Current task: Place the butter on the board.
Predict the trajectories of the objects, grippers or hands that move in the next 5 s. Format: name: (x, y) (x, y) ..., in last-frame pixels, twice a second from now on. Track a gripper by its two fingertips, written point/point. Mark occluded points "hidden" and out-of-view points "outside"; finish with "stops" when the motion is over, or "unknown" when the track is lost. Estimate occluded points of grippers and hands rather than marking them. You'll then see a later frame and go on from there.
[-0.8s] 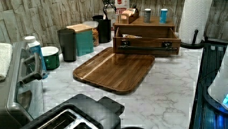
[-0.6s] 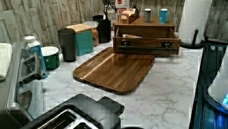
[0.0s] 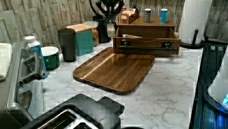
pale stick of butter: (111, 29) (122, 53) (125, 67) (122, 73) (116, 73) (114, 73) stops
black robot gripper: (106, 26)/(115, 25) (117, 51)/(126, 50) (120, 65)/(129, 64) (118, 70)/(127, 70) (109, 68)/(125, 69) (106, 67)/(127, 70) (107, 67)/(128, 69) (108, 69)/(130, 71) stops

